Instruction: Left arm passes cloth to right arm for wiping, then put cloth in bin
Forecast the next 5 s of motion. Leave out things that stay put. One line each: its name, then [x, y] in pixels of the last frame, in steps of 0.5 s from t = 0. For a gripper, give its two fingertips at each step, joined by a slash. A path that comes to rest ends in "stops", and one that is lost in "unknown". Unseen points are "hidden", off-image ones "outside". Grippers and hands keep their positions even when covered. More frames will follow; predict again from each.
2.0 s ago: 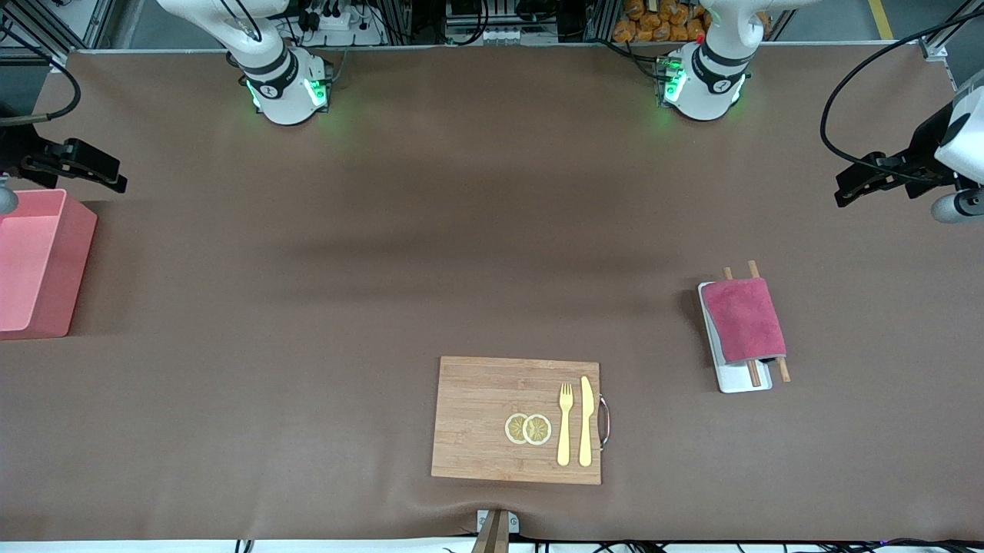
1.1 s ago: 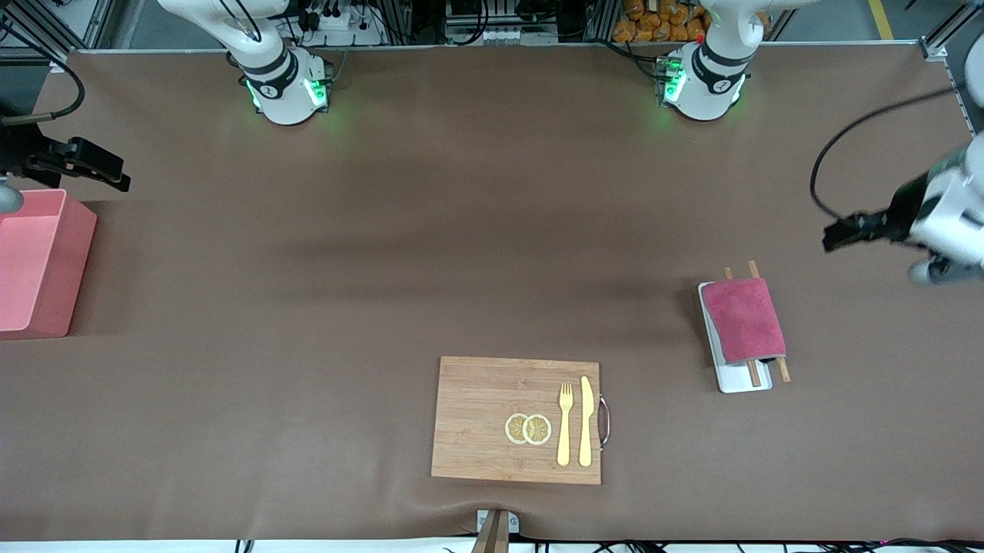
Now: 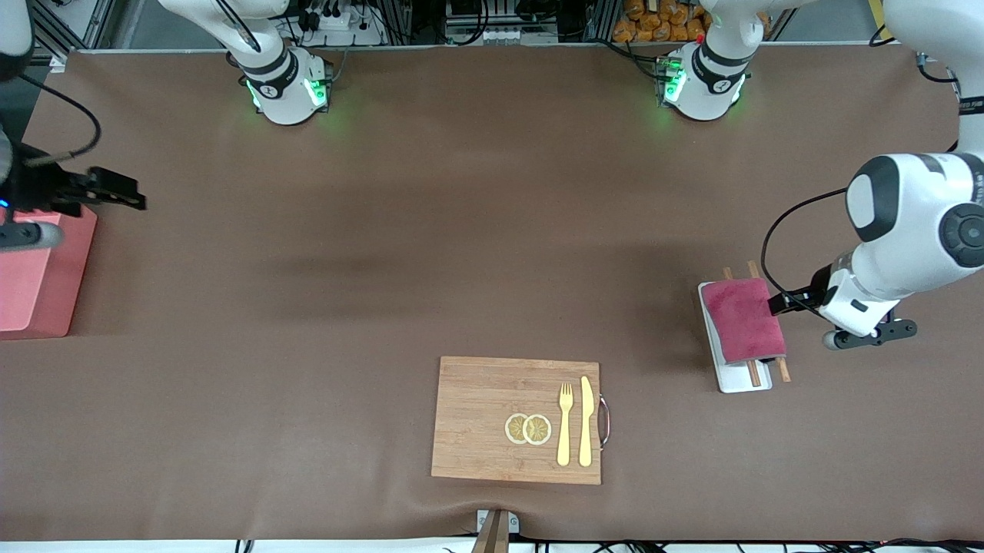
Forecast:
pink cloth: [744, 320] [744, 320] [744, 320] [744, 320] [744, 320] [733, 315] [706, 305] [679, 295] [583, 273] [493, 270] [444, 279]
robot's left gripper: [774, 311]/[811, 304] [764, 317]/[794, 311] [765, 319]/[788, 314] [768, 320]/[786, 316] [769, 321]/[780, 319] [773, 321]/[774, 321] [768, 321]/[769, 321] [705, 294]/[706, 294] [596, 269]/[597, 268] [496, 264]/[496, 264] [449, 276]/[450, 275]
robot's right gripper: [82, 210]/[140, 203] [150, 239]/[196, 231] [182, 242]/[226, 235] [221, 243]/[264, 234] [223, 246]/[266, 238] [231, 244]/[273, 240] [235, 243]/[276, 241] [247, 242]/[287, 245] [310, 250]/[347, 264] [355, 249]/[382, 273] [382, 243]/[406, 270]

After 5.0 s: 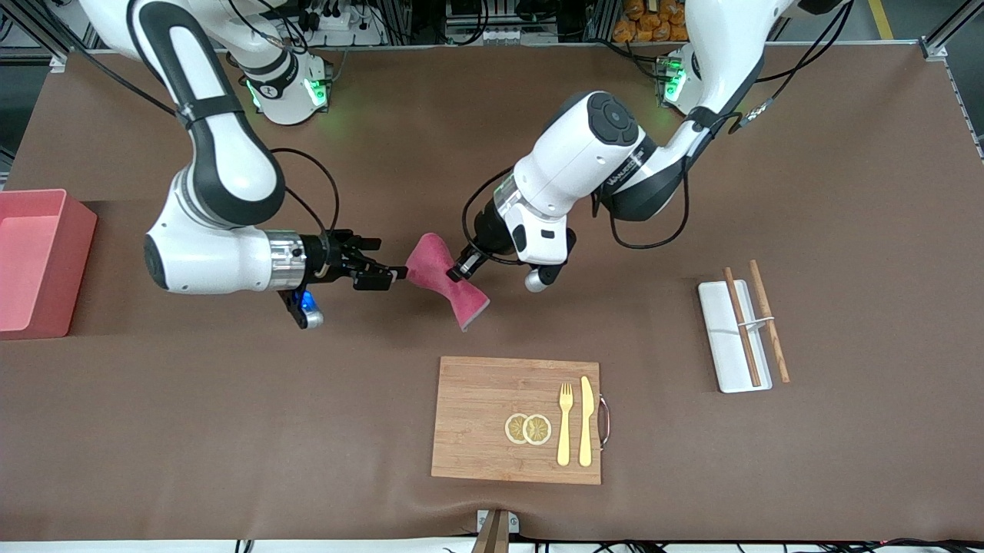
pink cloth: [444, 280] [437, 278] [429, 277] [422, 275] [417, 274] [366, 277] [312, 290] [234, 288] [123, 276] [52, 264] [80, 271]
robot's left gripper: [452, 275]/[452, 275] [429, 278]/[430, 277] [422, 276]/[422, 275] [412, 265]/[412, 265] [409, 263]/[409, 262] [422, 280]/[441, 255] [512, 265]/[551, 235] [638, 271]/[686, 246] [722, 252]/[780, 236] [791, 230]/[856, 222] [820, 213]/[882, 204]
robot's right gripper: [380, 244]/[405, 271] [387, 240]/[410, 267] [388, 243]/[410, 272] [406, 252]/[410, 259] [405, 257]/[405, 258] [349, 268]/[350, 269] [287, 283]/[287, 284] [177, 281]/[178, 281] [79, 267]/[80, 267] outside [33, 257]/[33, 257]

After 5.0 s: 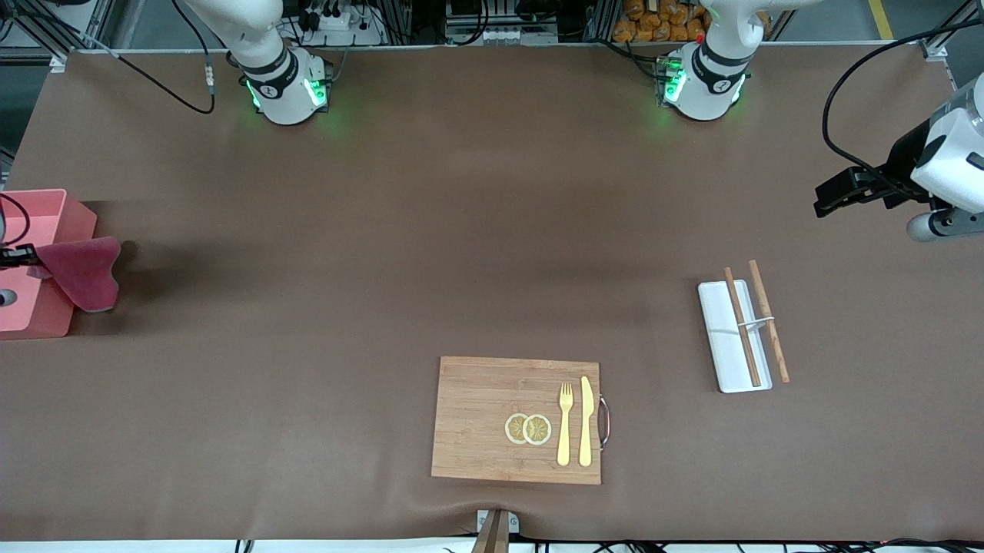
pink cloth: [81, 272] [103, 276] [195, 297] [303, 313] [271, 287] [151, 261] [42, 260] [17, 255] stops
robot's right gripper: [34, 258]/[35, 258] [99, 278]/[99, 278] [200, 303]/[201, 303] [306, 312]/[306, 312] [243, 274]/[244, 274] [84, 245]/[85, 245] outside outside outside outside/[64, 241] [52, 199]/[111, 198]

